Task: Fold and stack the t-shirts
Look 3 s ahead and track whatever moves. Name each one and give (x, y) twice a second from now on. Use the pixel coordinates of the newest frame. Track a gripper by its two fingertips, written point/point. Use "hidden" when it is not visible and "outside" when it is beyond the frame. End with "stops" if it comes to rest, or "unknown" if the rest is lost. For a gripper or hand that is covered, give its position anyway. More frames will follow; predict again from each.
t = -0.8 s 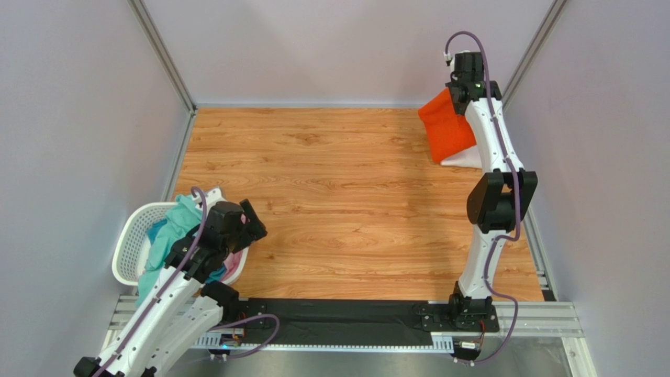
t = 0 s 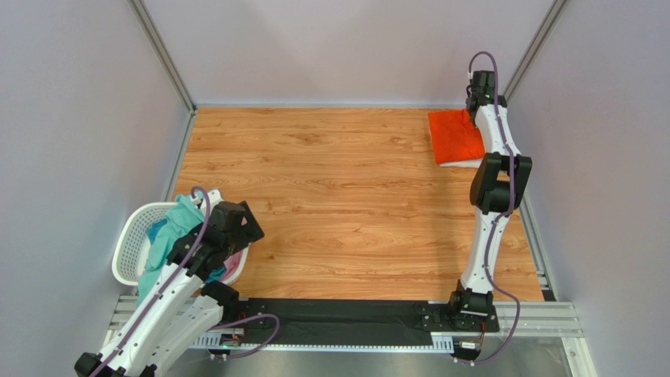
robot's left gripper: (230, 244)/(258, 229) (229, 243)/(257, 227) (228, 240)/(256, 225) (230, 239)/(257, 224) (235, 239)/(261, 224) (244, 238)/(269, 224) (260, 245)/(284, 233)
robot's right gripper: (493, 126)/(493, 126) (485, 131)/(513, 129) (476, 99)/(508, 102) (458, 115)/(487, 125) (421, 198)/(449, 210) (424, 216)/(448, 226) (424, 220)/(448, 230)

